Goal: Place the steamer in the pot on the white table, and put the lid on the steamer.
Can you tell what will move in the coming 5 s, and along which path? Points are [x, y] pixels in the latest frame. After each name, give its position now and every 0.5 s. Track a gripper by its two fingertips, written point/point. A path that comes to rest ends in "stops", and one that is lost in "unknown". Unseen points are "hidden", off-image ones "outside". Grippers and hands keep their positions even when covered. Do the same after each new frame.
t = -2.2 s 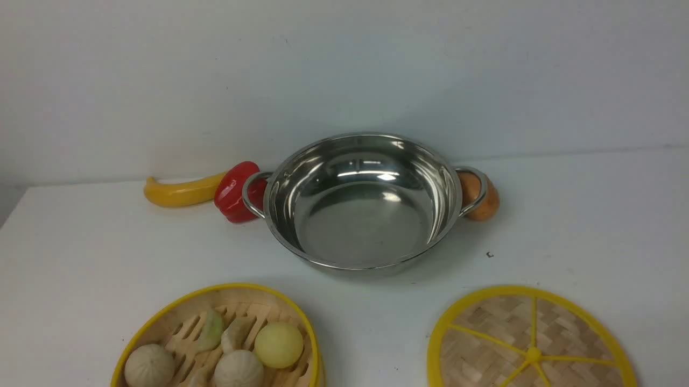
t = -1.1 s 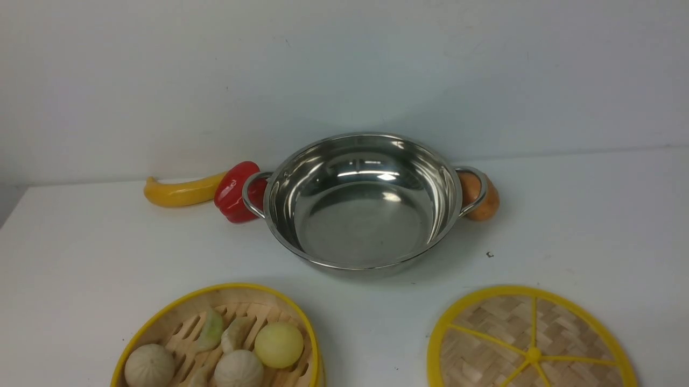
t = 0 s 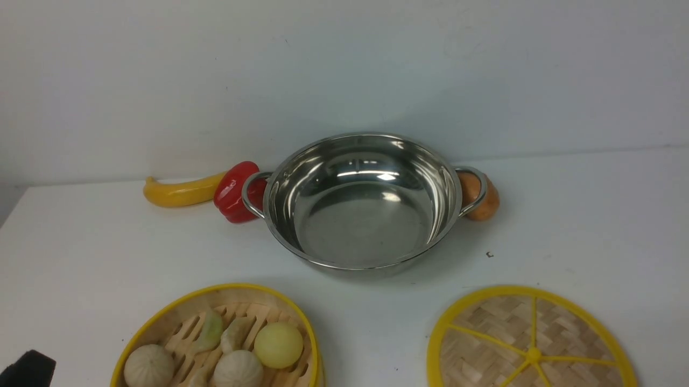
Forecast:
robot's left gripper: [16, 371]/[28, 359] [24, 364]/[56, 364] [45, 383]/[74, 377] [67, 359]/[95, 350] [111, 276]/[132, 281] [164, 271]/[176, 284] [178, 276]/[192, 285] [247, 349]/[262, 360] outside outside outside

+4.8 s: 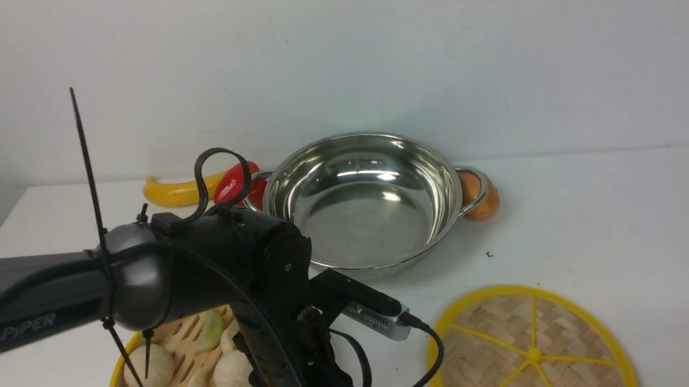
yellow-rimmed bamboo steamer with dumplings: [217, 363] [217, 363] [217, 363] [218, 359] [205, 355] [167, 339] [200, 223] [247, 175] [276, 162] [295, 158] [318, 155]
robot's left gripper: outside outside outside outside outside outside [305, 238]/[307, 239] [322, 208]/[324, 209] [330, 207]/[332, 209] [325, 213]/[326, 215] [330, 215]/[330, 217]

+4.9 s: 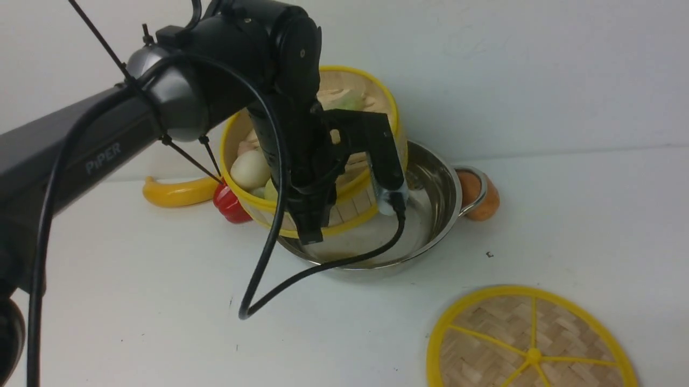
yellow-rimmed bamboo steamer with dumplings: [314, 153] [331, 164] [349, 175] [355, 189] [359, 194] [360, 201] [355, 188] [356, 202] stops
robot's left gripper: [327, 215]/[328, 217] [342, 218]/[342, 220] [353, 231]/[353, 233] [355, 243]/[355, 245] [359, 252]/[359, 254] [356, 223]/[357, 252] [298, 107]/[312, 130] [328, 164]/[337, 176] [322, 218]/[330, 231] [324, 183]/[336, 197] [292, 59]/[313, 67]

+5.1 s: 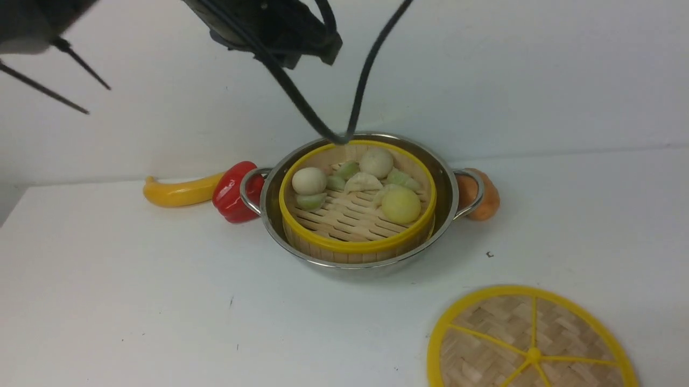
robot's left gripper: [283, 42]/[301, 48] outside outside [6, 102]/[19, 101] outside outside outside stops

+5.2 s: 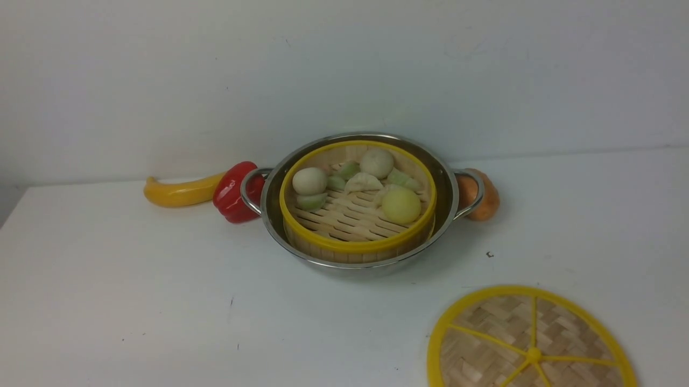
yellow-rimmed woven lid: [533, 357] [533, 357] [533, 357] [533, 357] [533, 357] [533, 357] [533, 357] [533, 357] [534, 356] [538, 355] [530, 298]
robot's right gripper: outside outside [639, 305]/[657, 289] [567, 341]/[588, 319] [525, 360]/[542, 341] [529, 356]/[544, 341] [529, 356]/[543, 340] [524, 360]/[539, 345] [525, 359]/[540, 344] [526, 364]/[537, 352] [561, 298]/[571, 289]

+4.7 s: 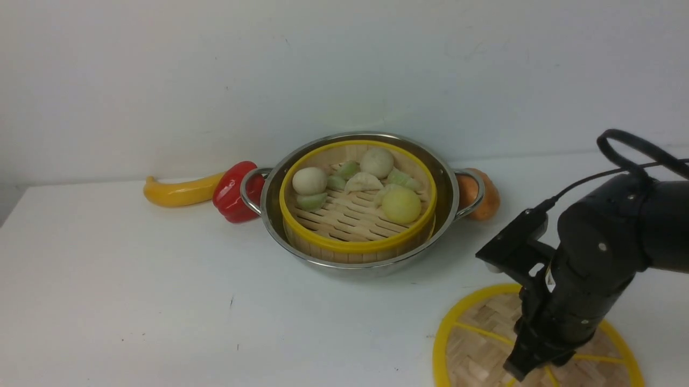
yellow-rimmed woven lid: [539, 355] [523, 260] [401, 152] [373, 158] [369, 178] [360, 167] [360, 169] [363, 173] [359, 172] [354, 172] [351, 171]
robot's right gripper: [532, 359]/[541, 350] [530, 241]/[540, 232] [405, 118]/[414, 111] [376, 144]/[385, 139] [372, 165]/[380, 159] [362, 151]/[371, 145] [362, 161]/[370, 155] [362, 158]/[370, 152] [359, 156]/[367, 149] [353, 153]/[361, 147] [350, 153]/[357, 147]

